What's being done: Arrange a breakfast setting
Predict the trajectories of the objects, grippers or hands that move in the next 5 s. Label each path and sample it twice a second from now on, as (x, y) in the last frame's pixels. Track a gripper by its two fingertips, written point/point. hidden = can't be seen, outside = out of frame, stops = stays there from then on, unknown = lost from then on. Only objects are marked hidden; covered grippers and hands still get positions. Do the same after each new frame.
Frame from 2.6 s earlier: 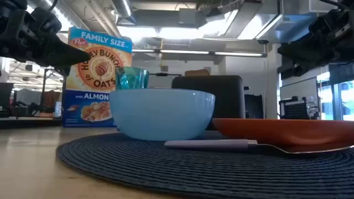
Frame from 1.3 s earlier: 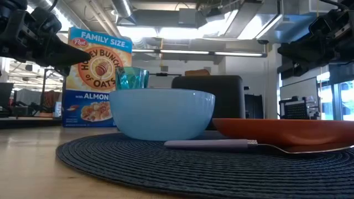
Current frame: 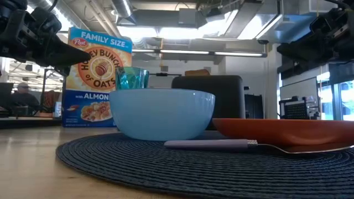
robot's left gripper: (92, 58)/(91, 58) (92, 57)/(92, 57) (96, 54)/(96, 54) (96, 37)/(96, 37) (96, 33)/(97, 30) (54, 56)/(61, 55) (43, 63)/(56, 65) (44, 57)/(54, 64) (51, 58)/(62, 64) (57, 60)/(69, 65) (64, 70)/(74, 74)
robot's right gripper: (277, 50)/(276, 50) (276, 51)/(276, 51) (274, 54)/(274, 54) (273, 48)/(271, 53) (272, 36)/(275, 50) (270, 46)/(274, 57) (271, 40)/(273, 53) (272, 35)/(274, 48) stops

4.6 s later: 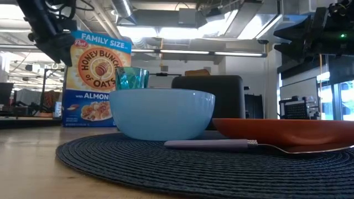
Honey Bunches of Oats cereal box: (97, 80) (99, 81) (102, 82) (103, 81) stops
robot's left gripper: (61, 61)/(72, 65) (67, 73)/(77, 77) (70, 76)/(79, 78) (53, 78)/(63, 79) (52, 66)/(63, 63) (60, 66)/(71, 66) (63, 72)/(75, 73) (70, 73)/(83, 75) (65, 64)/(78, 65) (67, 51)/(80, 49) (76, 64)/(88, 65)
robot's right gripper: (272, 34)/(273, 47) (272, 35)/(273, 47) (273, 35)/(272, 47) (272, 36)/(272, 49) (273, 34)/(272, 47) (274, 33)/(271, 45) (274, 33)/(271, 45) (275, 32)/(271, 44) (275, 32)/(271, 44) (278, 26)/(272, 39) (278, 26)/(272, 38)

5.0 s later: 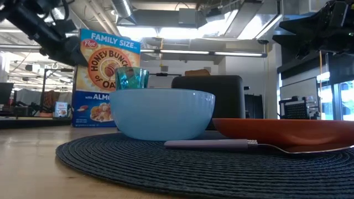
Honey Bunches of Oats cereal box: (106, 79) (105, 80) (104, 65) (102, 50) (103, 35) (114, 20) (125, 9) (137, 11) (147, 11) (156, 12) (167, 12)
robot's left gripper: (76, 64)/(88, 65) (79, 70)/(91, 71) (88, 74)/(95, 75) (91, 57)/(96, 57) (93, 9)/(97, 5) outside outside outside outside outside outside
robot's right gripper: (278, 26)/(272, 38) (279, 24)/(272, 37) (280, 24)/(272, 36) (279, 27)/(271, 39) (269, 28)/(263, 40) (234, 1)/(229, 16) outside/(195, 2) outside/(187, 1) outside/(187, 0) outside outside

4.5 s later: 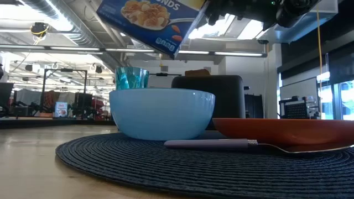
Honey Bunches of Oats cereal box: (156, 12) (167, 12) (178, 11) (187, 11) (187, 11) (186, 11) (182, 12) (158, 11) (119, 12) (91, 21) (80, 31)
robot's left gripper: outside outside outside (149, 5)/outside outside outside outside outside outside (66, 8)/(61, 1) (65, 21)/(57, 16)
robot's right gripper: outside outside outside outside outside outside outside outside outside/(240, 1) outside/(246, 7) outside/(245, 8)

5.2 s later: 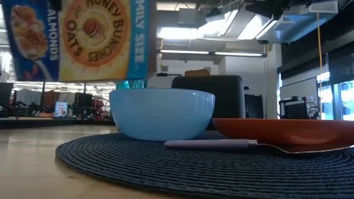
Honey Bunches of Oats cereal box: (83, 31) (111, 18) (113, 19) (105, 31) (108, 34) (112, 34) (114, 34) stops
robot's left gripper: (72, 16)/(64, 12) outside (98, 0)/outside (91, 15)/(83, 13) (95, 15)/(86, 15) (98, 15)/(89, 16) (101, 14)/(91, 16) (98, 11)/(87, 13) stops
robot's right gripper: outside/(245, 8) outside/(245, 10) outside/(245, 11) outside/(245, 12) outside/(245, 12) (242, 3)/(242, 16) stops

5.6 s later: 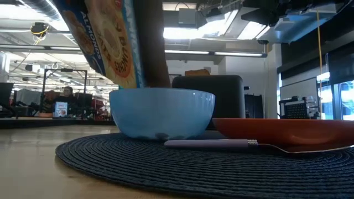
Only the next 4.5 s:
Honey Bunches of Oats cereal box: (115, 36) (115, 37) (114, 38) (114, 36) (116, 34) (113, 36) (109, 42) (112, 42) (112, 37) (108, 38)
light blue bowl: (162, 113) (162, 113) (162, 113) (161, 113) (161, 113) (161, 113) (158, 108) (154, 108) (153, 112) (153, 112)
robot's left gripper: (100, 13)/(90, 16) (101, 15)/(91, 18) (99, 18)/(89, 21) (99, 13)/(89, 17) (98, 10)/(88, 14) (97, 14)/(86, 17) (92, 20)/(82, 22) (99, 24)/(90, 24) (96, 20)/(88, 18) (96, 24)/(88, 21)
robot's right gripper: (242, 5)/(241, 18) (242, 5)/(241, 18) (242, 5)/(241, 18) (242, 5)/(241, 18) (242, 6)/(241, 19) (242, 6)/(241, 19) (231, 5)/(226, 20) (212, 8)/(208, 19) (192, 14)/(188, 23) (174, 20)/(172, 26)

